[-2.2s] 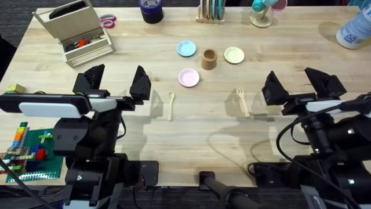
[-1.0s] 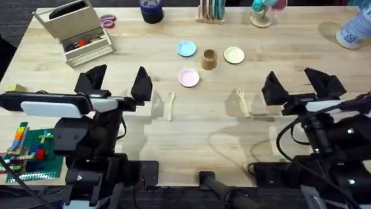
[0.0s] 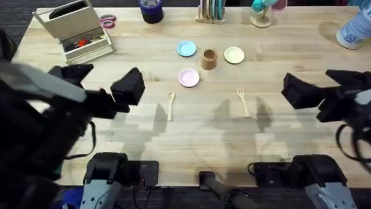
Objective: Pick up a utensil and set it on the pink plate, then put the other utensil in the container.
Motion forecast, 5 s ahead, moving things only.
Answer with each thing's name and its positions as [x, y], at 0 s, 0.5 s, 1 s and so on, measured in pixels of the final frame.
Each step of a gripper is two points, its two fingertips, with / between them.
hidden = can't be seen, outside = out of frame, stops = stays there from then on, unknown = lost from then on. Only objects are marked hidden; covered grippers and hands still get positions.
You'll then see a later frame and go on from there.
wooden spoon: [170, 105] [170, 105] [170, 105] [170, 105] [170, 105] [170, 105] [170, 105] [170, 105] [173, 97] [179, 80] [183, 76]
robot's left gripper: [92, 65]/[131, 67] [83, 53]/[126, 56] [95, 54]/[134, 58] [106, 70]/[142, 71] [139, 83]/[169, 86] [156, 93]/[182, 96] [160, 102]/[185, 104] [167, 104]/[172, 104] [171, 105]/[171, 105] [182, 74]/[182, 74] [189, 71]/[189, 71]
robot's right gripper: [290, 74]/[328, 71] [298, 66]/[338, 65] [288, 68]/[324, 67] stops

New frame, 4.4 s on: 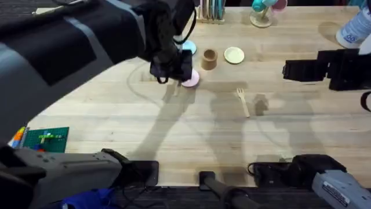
wooden spoon: [179, 81] [183, 77] [187, 73] [187, 75] [185, 77] stops
robot's left gripper: [180, 78]/[180, 78] [189, 72]/[189, 72] [190, 74]/[190, 74] [189, 75]/[189, 76] [179, 76]/[198, 78] [176, 73]/[200, 75] [161, 66]/[191, 70] [143, 75]/[176, 81] [136, 79]/[170, 84] [135, 79]/[169, 86] [138, 72]/[171, 82]

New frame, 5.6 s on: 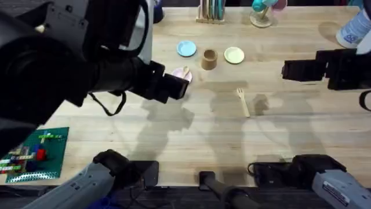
robot's left gripper: [143, 70]/[175, 83] [142, 79]/[174, 93] stops
robot's right gripper: [286, 69]/[322, 68] [286, 69]/[322, 69] [273, 76]/[304, 81] [249, 84]/[277, 85] [240, 97]/[265, 96] [234, 100]/[258, 97] [231, 101]/[255, 94] [231, 101]/[255, 95] [235, 99]/[249, 96] [240, 97]/[244, 96] [242, 96]/[242, 96]

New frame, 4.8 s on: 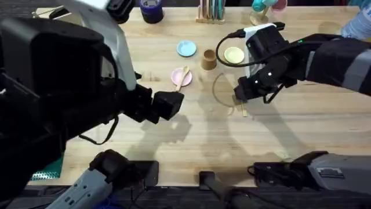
wooden fork: [242, 101] [242, 101] [234, 89] [229, 59] [227, 36] [221, 28] [221, 33] [221, 33] [216, 39] [211, 44] [210, 46]
robot's right gripper: [242, 97]/[242, 96] [242, 96]/[242, 96] [234, 85]/[234, 85] [228, 55]/[228, 55] [226, 25]/[226, 25] [217, 25]/[217, 25] [225, 28]/[225, 28] [216, 31]/[216, 31] [209, 36]/[209, 35] [209, 42]/[209, 42] [210, 45]/[210, 45]

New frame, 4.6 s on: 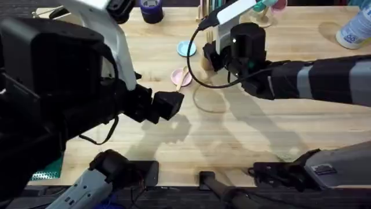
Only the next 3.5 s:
robot's left gripper: [142, 76]/[173, 90] [142, 76]/[173, 90] [141, 76]/[173, 90] [141, 75]/[173, 90] [141, 76]/[173, 91] [139, 83]/[170, 98] stops
robot's right gripper: [210, 43]/[210, 43] [209, 45]/[211, 45] [206, 41]/[212, 37] [206, 43]/[217, 37] [213, 54]/[239, 37] [230, 69]/[258, 50] [238, 82]/[267, 61] [239, 84]/[267, 63]

